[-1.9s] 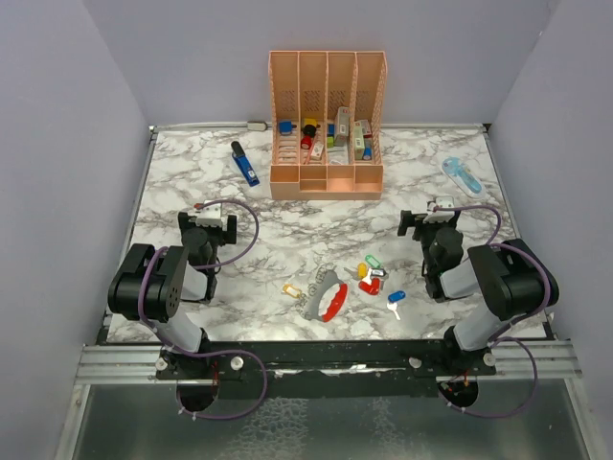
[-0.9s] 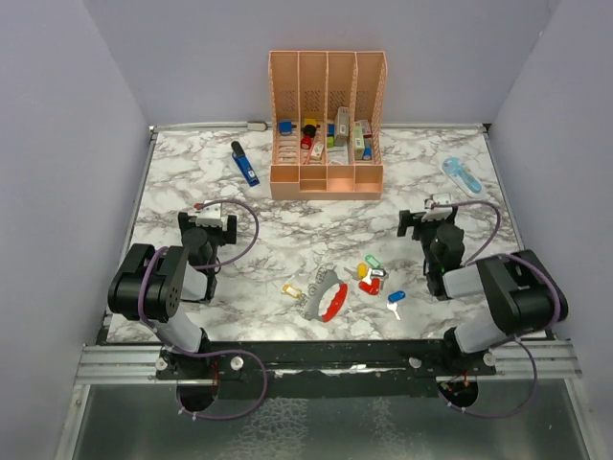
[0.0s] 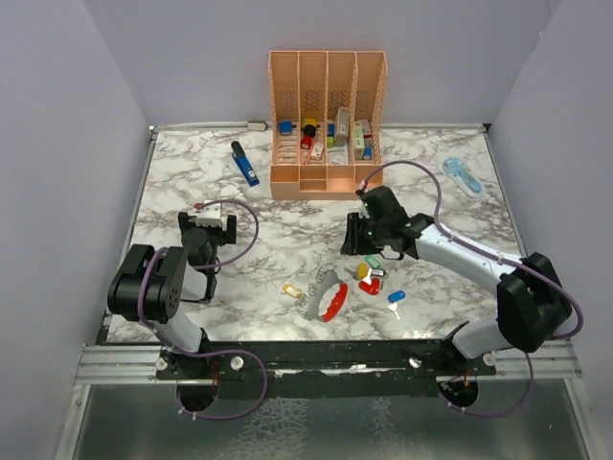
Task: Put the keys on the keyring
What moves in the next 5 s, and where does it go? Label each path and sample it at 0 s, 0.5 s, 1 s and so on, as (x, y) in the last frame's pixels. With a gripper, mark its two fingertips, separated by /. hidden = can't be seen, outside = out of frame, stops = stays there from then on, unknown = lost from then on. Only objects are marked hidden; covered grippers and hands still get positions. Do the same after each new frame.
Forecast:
metal keyring holder with red handle: (324, 294) (324, 294) (324, 294) (324, 294) (324, 294) (324, 294) (324, 294) (325, 292) (323, 294) (303, 293) (297, 291)
robot's left gripper: (195, 215)/(227, 217) (209, 172)/(239, 181) (238, 160)/(259, 183) (241, 168)/(257, 197) (242, 173)/(258, 202) (243, 176)/(258, 204) (244, 178)/(259, 205) (244, 178)/(259, 205) (245, 178)/(260, 205) (246, 175)/(263, 200) (252, 178)/(268, 202)
robot's right gripper: (342, 251)/(351, 251) (331, 268)/(340, 268) (333, 246)/(344, 238) (340, 265)/(345, 251) (337, 268)/(341, 254) (335, 271)/(338, 256) (329, 274)/(330, 261) (329, 268)/(330, 266) (328, 269)/(329, 268) (318, 269)/(319, 268) (318, 268)/(322, 268)

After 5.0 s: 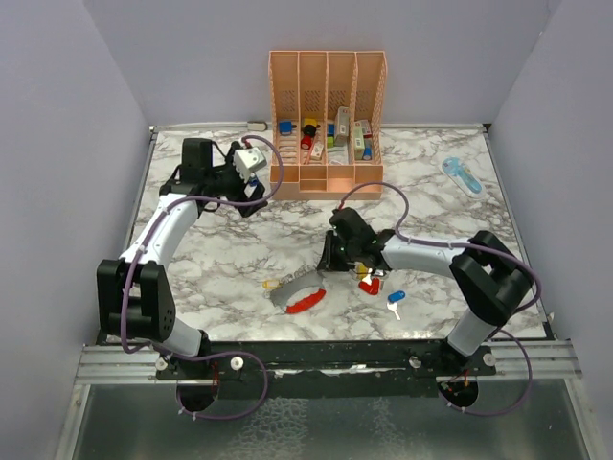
metal keyring holder with red handle: (297, 291) (298, 291) (298, 291) (298, 291) (301, 290) (304, 274) (307, 275) (310, 274) (310, 276) stops
robot's left gripper: (252, 178)/(268, 203) (263, 188)/(277, 214) (264, 191)/(278, 216) (267, 191)/(281, 217) (273, 198)/(283, 224) (299, 213)/(302, 240) (308, 223)/(305, 249) (312, 238)/(308, 258) (313, 245)/(310, 259) (314, 248)/(310, 260) (315, 241)/(311, 254)
robot's right gripper: (318, 268)/(322, 269) (319, 259)/(326, 257) (325, 275)/(331, 271) (323, 280)/(325, 278) (326, 275)/(327, 274) (320, 257)/(321, 256) (315, 260)/(315, 258) stops

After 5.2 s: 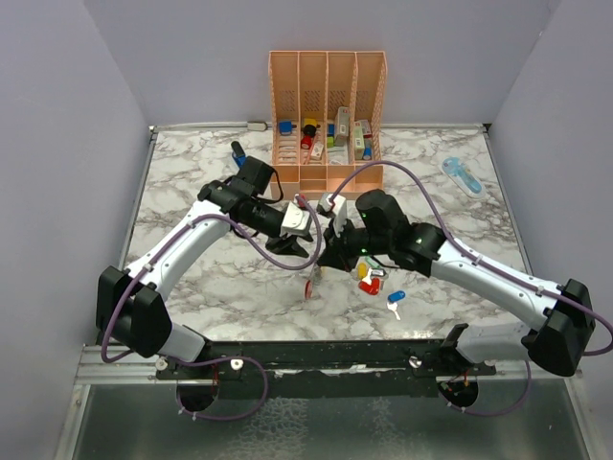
robot's left gripper: (314, 243)/(310, 256) (314, 254)/(308, 267) (315, 258)/(310, 268) (314, 256)/(311, 264) (313, 260)/(312, 263) (314, 258)/(311, 264) (316, 254)/(313, 262) (317, 255)/(315, 259) stops

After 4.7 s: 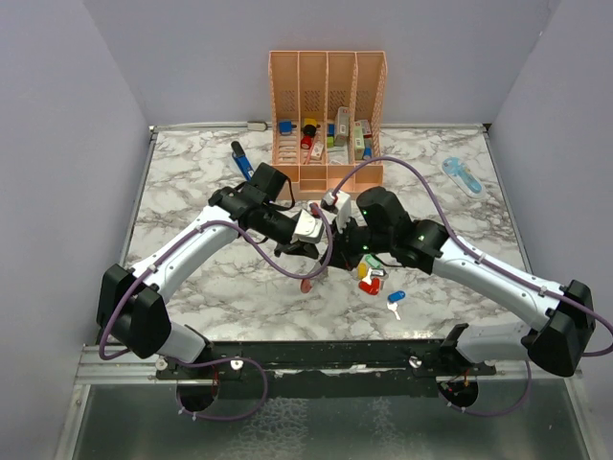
robot's left gripper: (319, 256)/(319, 257) (319, 258)/(319, 259) (320, 259)/(319, 262) (321, 261)/(320, 263) (321, 261)/(321, 262) (313, 255)/(312, 255) (305, 244)/(305, 244) (303, 238)/(303, 239) (318, 249)/(318, 249) (319, 255)/(319, 256) (319, 254)/(319, 255)
robot's right gripper: (321, 261)/(322, 260) (322, 262)/(323, 261) (323, 261)/(323, 260) (322, 260)/(323, 259) (323, 261)/(323, 260) (340, 249)/(349, 240) (354, 265)/(370, 259) (352, 274)/(359, 269) (330, 255)/(334, 248) (323, 250)/(325, 243) (321, 256)/(323, 249)

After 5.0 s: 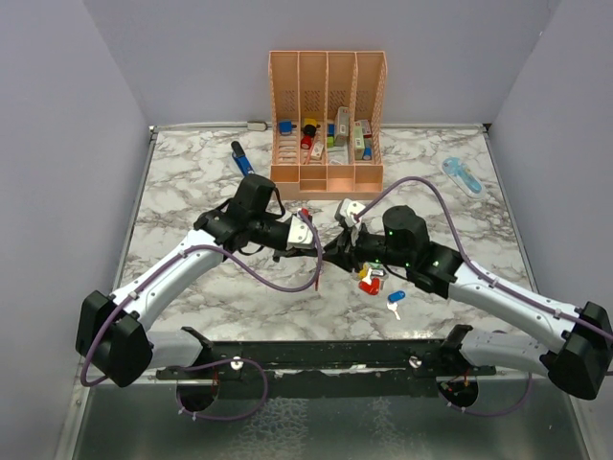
robot's left gripper: (319, 254)/(319, 255) (320, 254)/(320, 256) (327, 248)/(327, 251) (330, 248)/(330, 251) (329, 255)/(328, 258) (331, 252)/(330, 256) stops
robot's right gripper: (321, 256)/(323, 249) (321, 255)/(321, 253) (331, 255)/(331, 253) stops

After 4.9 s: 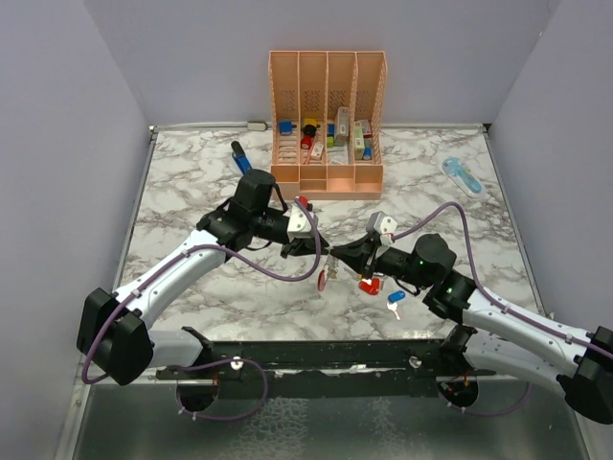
metal keyring holder with red handle: (327, 271) (328, 271) (329, 271) (329, 270) (324, 275) (318, 280) (314, 283) (315, 284) (316, 279) (316, 275) (318, 274)
key with yellow tag: (358, 271) (358, 271) (358, 271) (358, 271) hidden hidden hidden hidden hidden hidden (333, 259)
robot's left gripper: (330, 247)/(330, 253) (331, 249)/(330, 252) (331, 250)/(330, 254) (330, 253)/(330, 253) (330, 257)/(330, 258) (320, 270)/(320, 271) (317, 272)/(317, 272) (317, 271)/(317, 272) (318, 267)/(318, 268) (322, 257)/(322, 258) (321, 257)/(321, 257)
robot's right gripper: (330, 251)/(331, 249) (330, 250)/(331, 249) (329, 251)/(330, 249) (329, 252)/(330, 249) (362, 239)/(372, 232) (361, 279)/(371, 275) (355, 273)/(362, 270) (357, 274)/(359, 273) (360, 260)/(361, 260) (349, 249)/(350, 249) (330, 251)/(331, 250)

